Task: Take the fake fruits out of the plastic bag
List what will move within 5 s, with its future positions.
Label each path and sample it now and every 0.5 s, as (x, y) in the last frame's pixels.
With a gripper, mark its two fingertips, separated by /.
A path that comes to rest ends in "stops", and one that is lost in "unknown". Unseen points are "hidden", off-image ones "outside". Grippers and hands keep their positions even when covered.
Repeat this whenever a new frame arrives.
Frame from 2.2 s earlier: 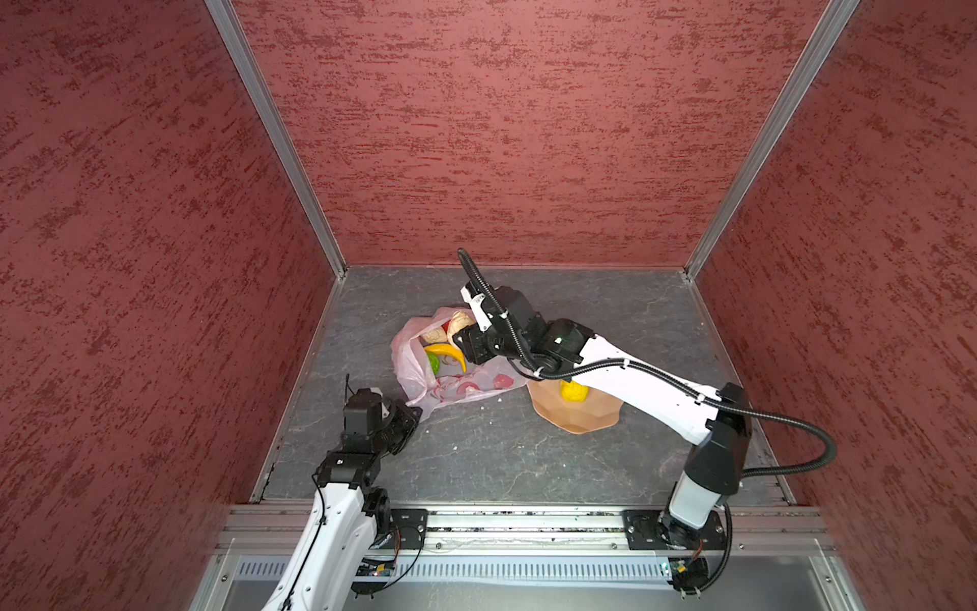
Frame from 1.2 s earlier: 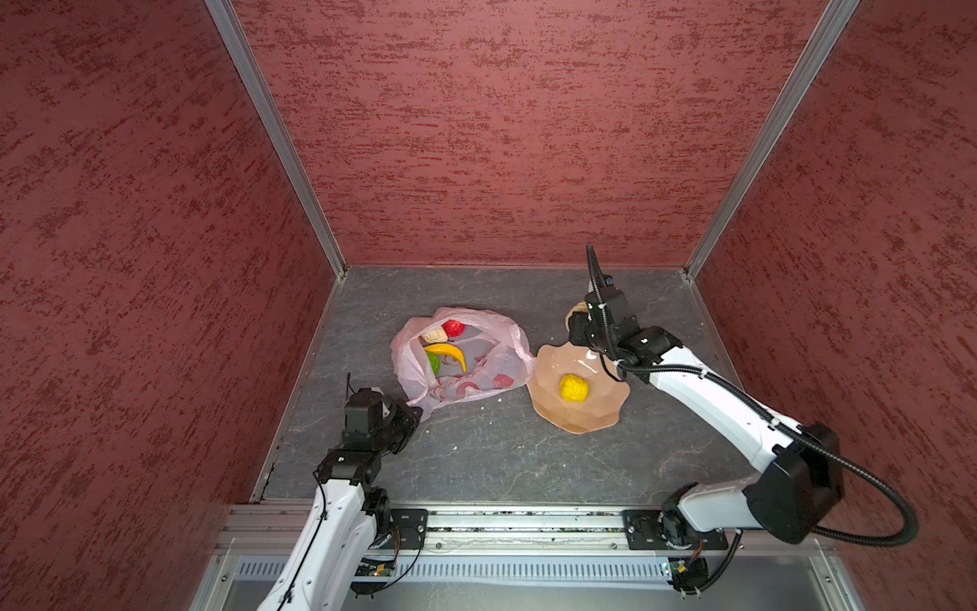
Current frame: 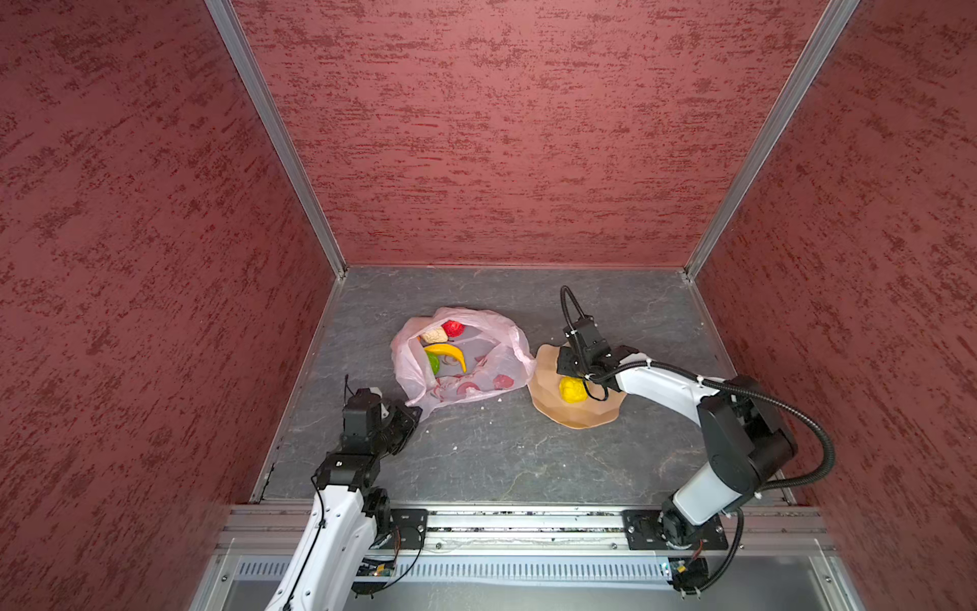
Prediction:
robot's right gripper: (559, 360)/(577, 363) (560, 361)/(577, 364) (557, 360)/(583, 364) (554, 309)/(582, 311) (447, 317)/(472, 307) (440, 364)/(456, 356) (433, 371)/(453, 364) (416, 361)/(442, 355) (413, 365)/(439, 360) (416, 367)/(438, 362) (423, 372)/(445, 367)

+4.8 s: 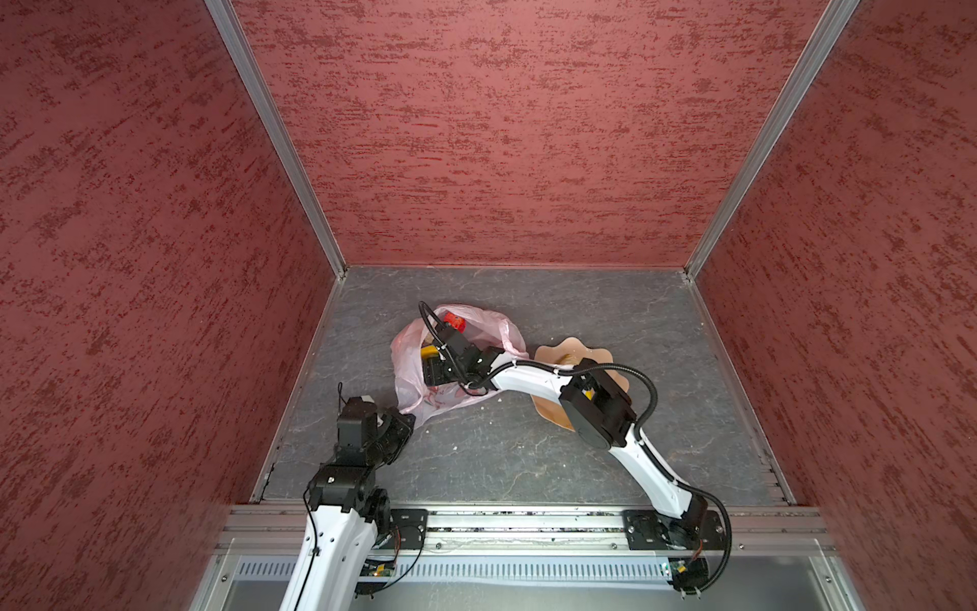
green fake fruit: hidden (435, 365) (450, 360) (461, 336) (498, 305) (548, 310) (585, 347) hidden hidden hidden hidden
robot's right gripper: (421, 372)/(442, 367) (426, 372)/(448, 366) (440, 372)/(462, 362) (451, 348)/(474, 336) (480, 311)/(505, 302) (535, 318)/(560, 315) (574, 348)/(599, 350) (589, 359)/(614, 365) (587, 373)/(611, 378) stops

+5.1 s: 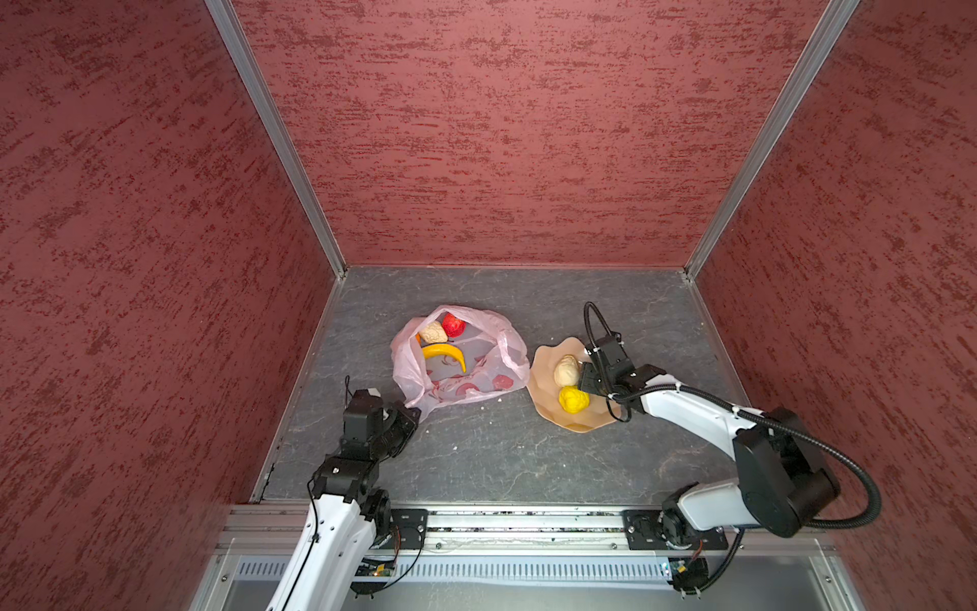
robot's right gripper: (582, 376)/(606, 381) (581, 376)/(607, 381) (580, 376)/(607, 381) (581, 364)/(610, 370) (538, 312)/(568, 311) (466, 313)/(491, 304) (437, 354)/(457, 344) (428, 352)/(448, 342) (433, 349)/(457, 341) (439, 326)/(466, 326) (446, 322)/(472, 327)

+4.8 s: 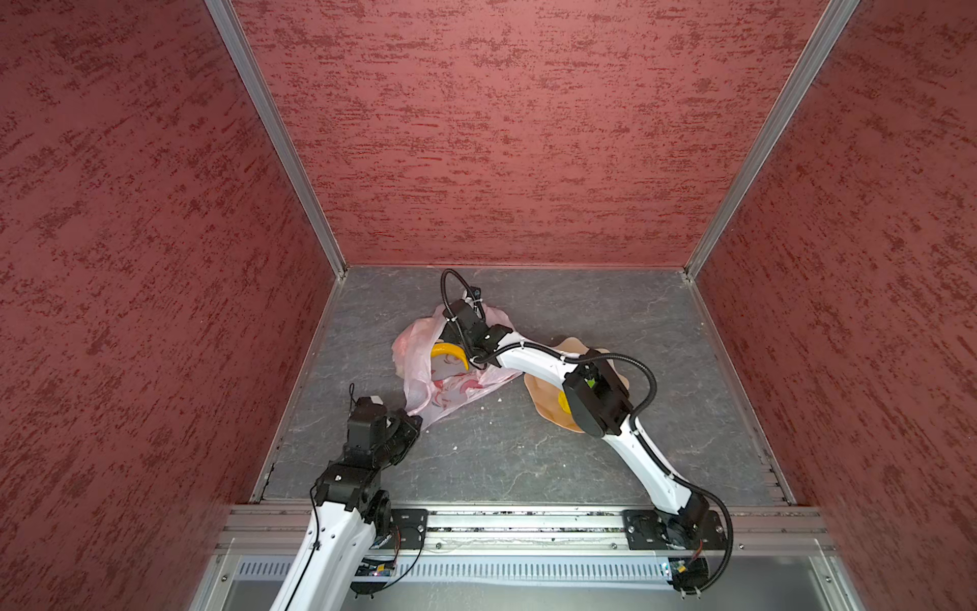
red fake apple: hidden hidden hidden hidden hidden hidden (451, 350) (447, 362) (444, 355) (439, 339) (437, 319)
robot's right gripper: (444, 320)/(470, 324) (444, 316)/(470, 321) (449, 318)/(469, 323) (450, 322)/(468, 326) (450, 337)/(469, 338) (442, 350)/(461, 348) (443, 355)/(462, 351) (440, 365)/(458, 359) (436, 362)/(453, 352) (435, 356)/(449, 341) (432, 332)/(448, 317)

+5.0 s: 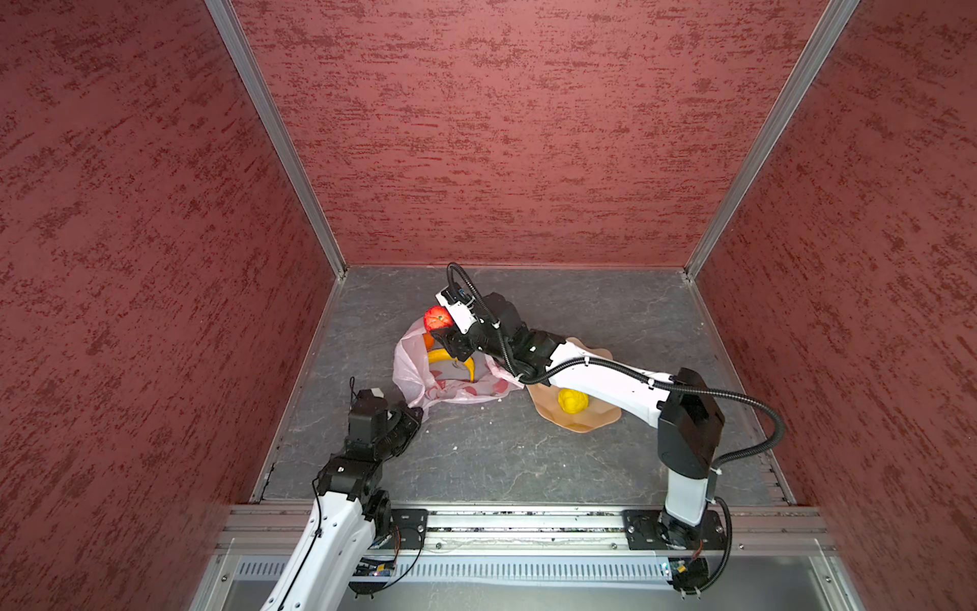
red fake apple: (437, 319) (450, 295) (471, 278) (518, 301) (565, 325) hidden hidden hidden hidden hidden (583, 353)
robot's right gripper: (432, 332)/(448, 317) (446, 304)/(466, 292) (463, 285)/(483, 275) (511, 306)/(533, 298) (554, 338)/(576, 334) (582, 341)/(603, 343) (574, 351)/(594, 352) (572, 352)/(594, 355) (570, 352)/(597, 355) (541, 333)/(566, 333) (435, 344)/(455, 336)

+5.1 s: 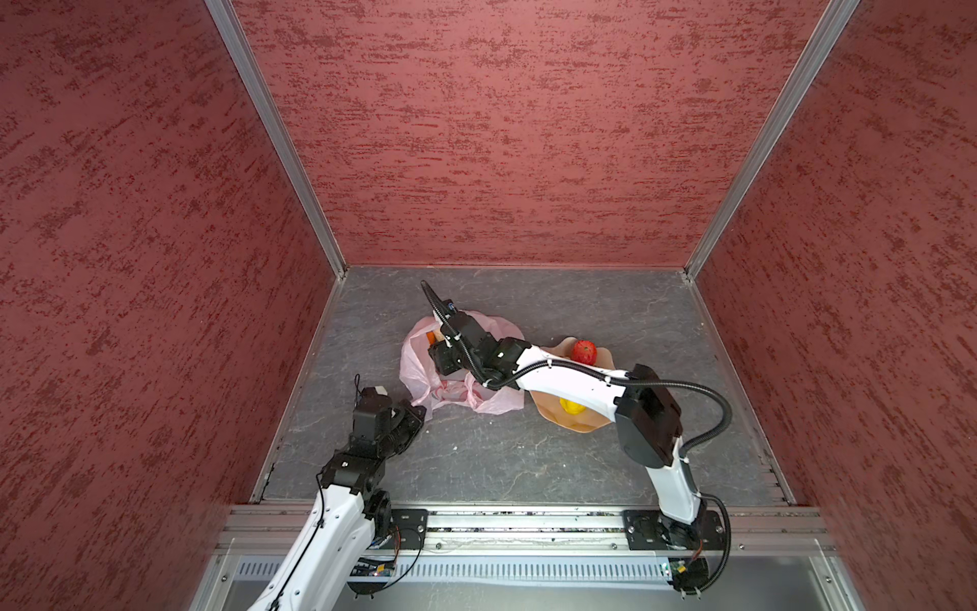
robot's right gripper: (431, 349)/(450, 340) (427, 342)/(447, 334) (435, 341)/(458, 332) (452, 358)/(475, 348) (453, 358)/(474, 349) (457, 363)/(477, 354) stops

